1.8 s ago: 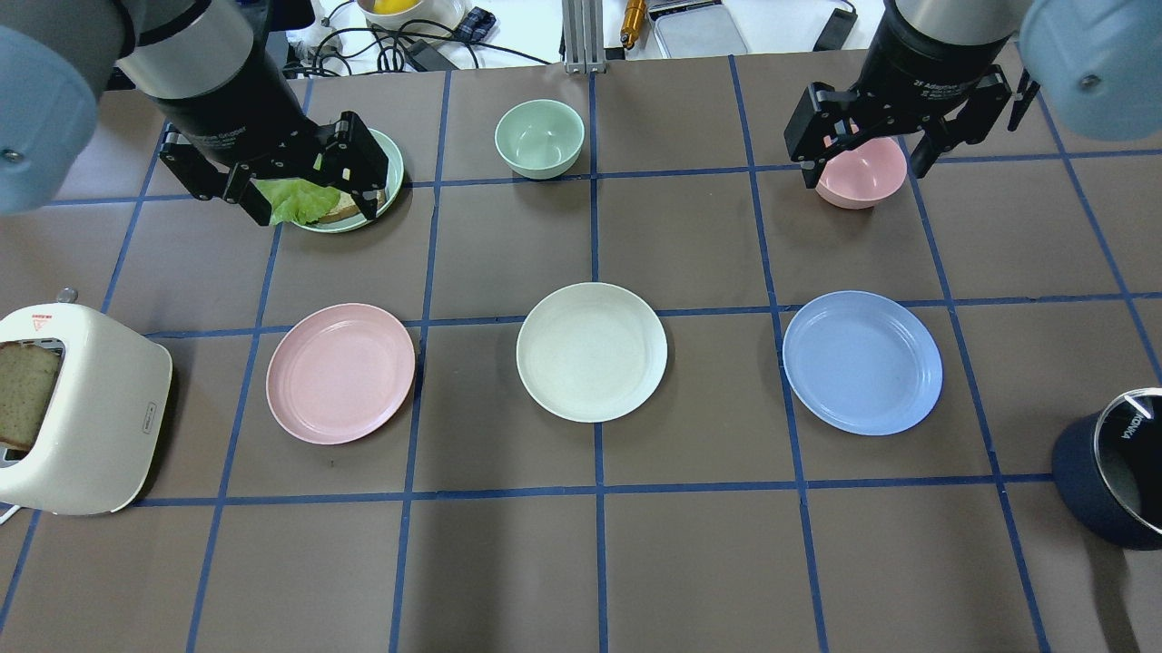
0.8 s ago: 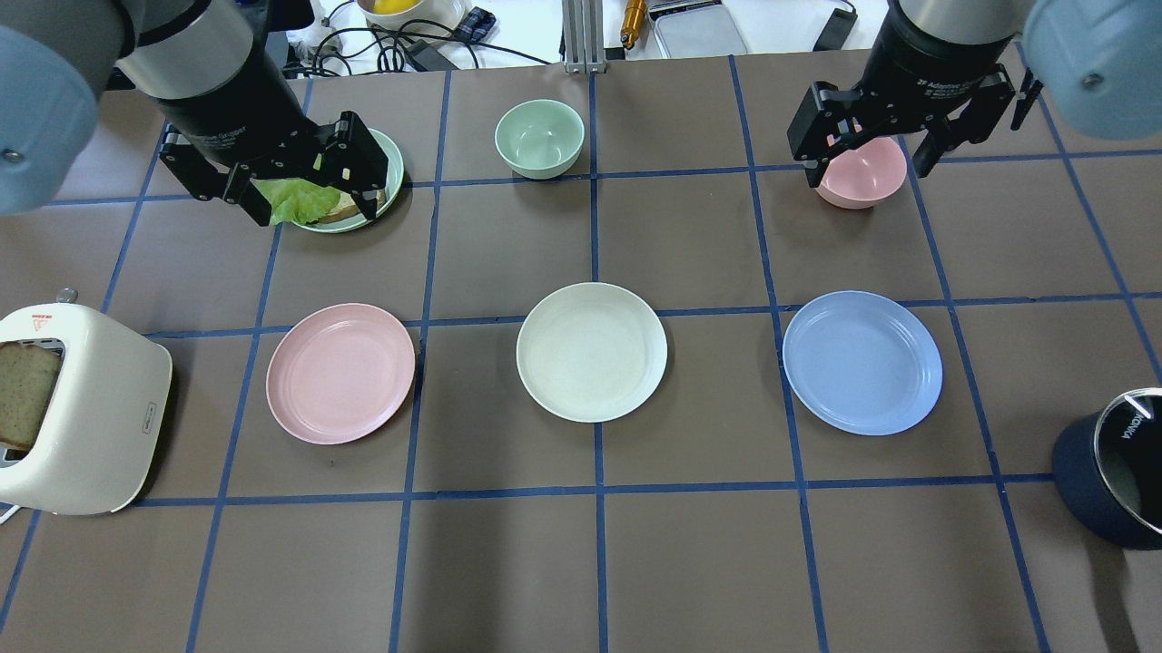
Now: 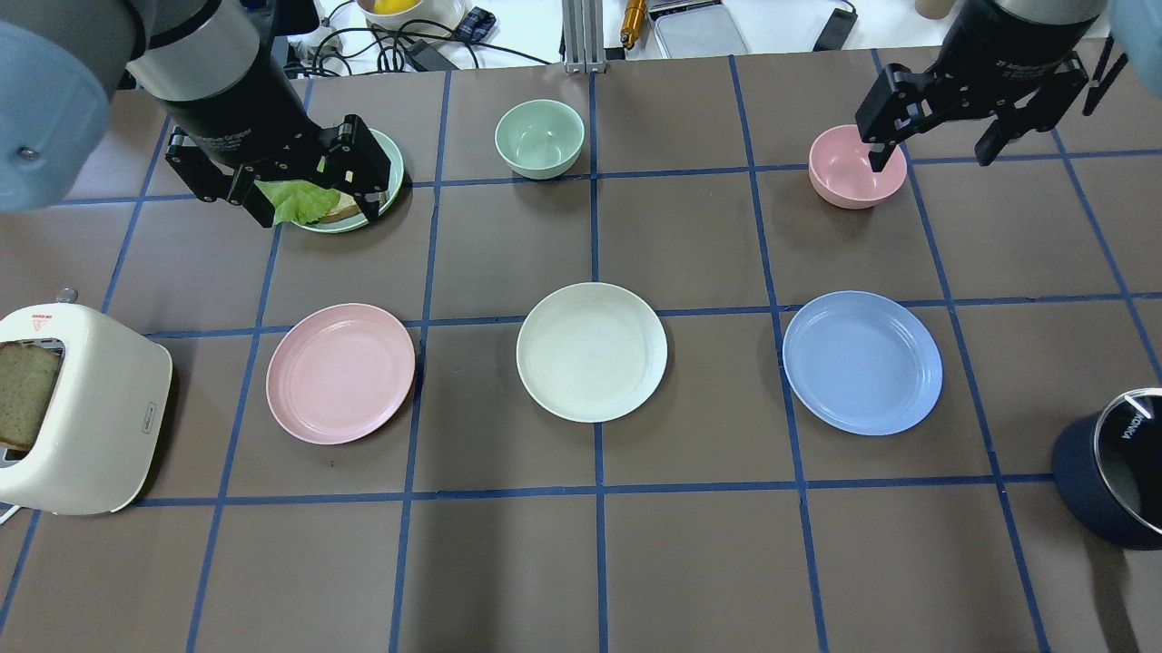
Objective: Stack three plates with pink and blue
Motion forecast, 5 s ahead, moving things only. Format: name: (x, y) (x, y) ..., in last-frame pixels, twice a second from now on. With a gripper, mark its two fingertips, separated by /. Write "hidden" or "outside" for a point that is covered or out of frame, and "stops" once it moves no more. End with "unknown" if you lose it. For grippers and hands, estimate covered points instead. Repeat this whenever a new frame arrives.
blue plate: (862, 363) (862, 363) (862, 363) (862, 363) (862, 363) (862, 363) (862, 363) (862, 363) (862, 363) (859, 345) (863, 326)
robot's left gripper: (277, 220)/(373, 215) (289, 224)/(381, 219) (314, 249)/(399, 245) (348, 276)/(421, 273) (369, 294)/(433, 292) (386, 323)/(438, 321) (388, 344)/(426, 343) (392, 354)/(426, 352) (399, 361)/(426, 360) (405, 364)/(421, 363) (400, 363)/(404, 363)
robot's right gripper: (876, 165)/(974, 160) (883, 194)/(971, 193) (908, 257)/(990, 264) (905, 293)/(979, 293) (904, 324)/(974, 319) (922, 351)/(990, 354) (905, 348)/(968, 356) (903, 348)/(966, 356) (901, 341)/(946, 348) (921, 343)/(924, 343) (942, 315)/(946, 316)

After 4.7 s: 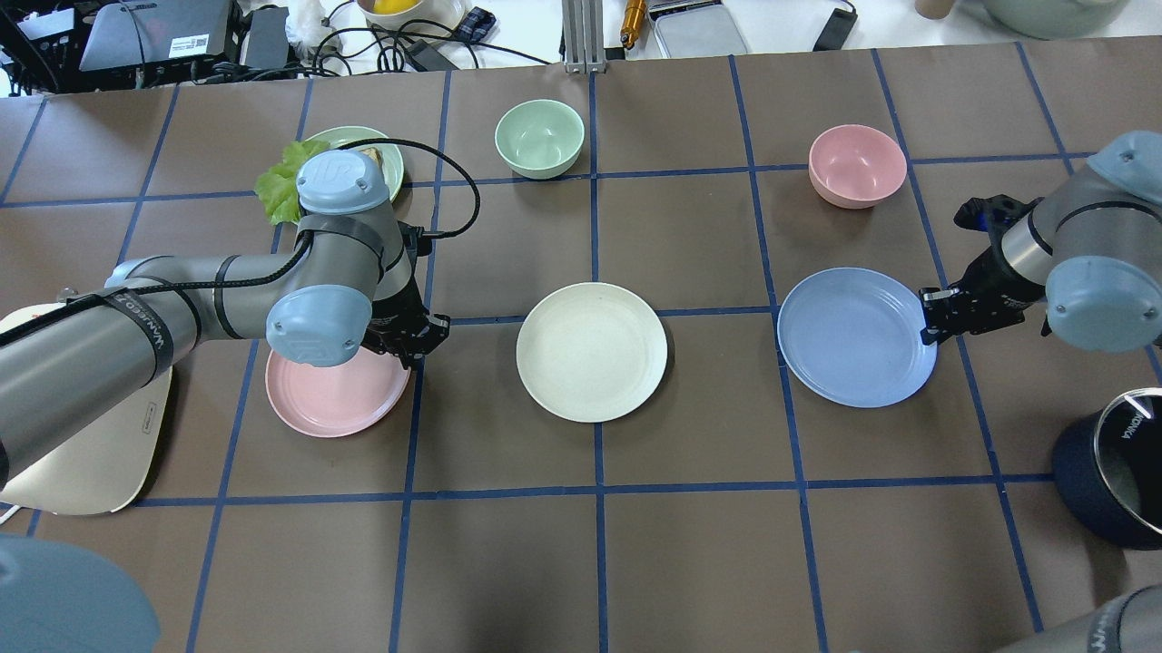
pink plate: (338, 368) (358, 350) (379, 332) (408, 319) (483, 329) (546, 340) (574, 339) (582, 339) (586, 336) (585, 341) (587, 347)
blue plate: (857, 337) (866, 321) (875, 304) (883, 290) stops
robot's left gripper: (408, 364)/(416, 364) (393, 360)/(397, 360) (420, 334)/(424, 335) (482, 321)/(486, 321) (557, 327)/(560, 327) (620, 332)/(623, 332) (649, 329)/(652, 329) (651, 331)/(654, 330) (653, 326)/(656, 326) (654, 330)/(657, 330) (657, 336)/(660, 336)
robot's right gripper: (926, 338)/(929, 339) (951, 301)/(954, 301) (956, 289)/(959, 289) stops

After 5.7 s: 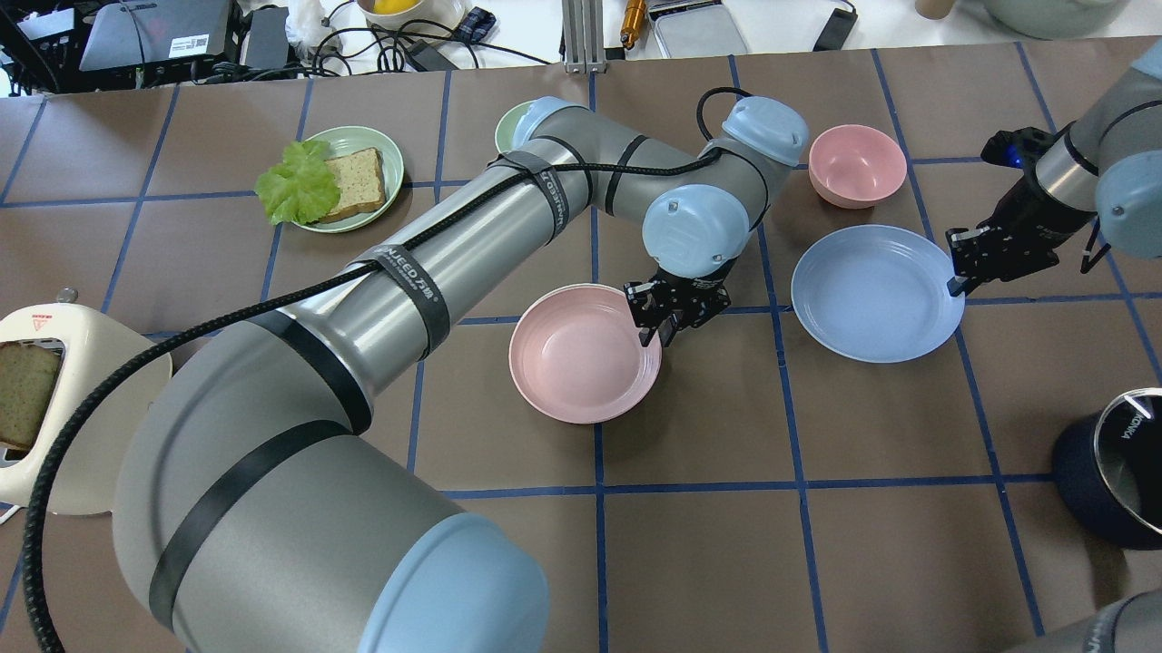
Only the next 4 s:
blue plate: (879, 294) (866, 292) (799, 282) (734, 281) (611, 313) (596, 332) (588, 350) stops
robot's left gripper: (634, 339)/(659, 339) (616, 296)/(682, 296) (570, 212)/(647, 214) (479, 132)/(565, 143) (390, 128)/(479, 139) (314, 160)/(405, 168) (287, 189)/(377, 195) (280, 184)/(370, 189) (281, 178)/(370, 182)
robot's right gripper: (952, 291)/(956, 291) (944, 289)/(947, 289) (871, 284)/(874, 285) (781, 291)/(784, 292) (689, 324)/(692, 326) (663, 353)/(667, 354) (653, 349)/(665, 353) (680, 284)/(727, 298) (735, 213)/(813, 213)

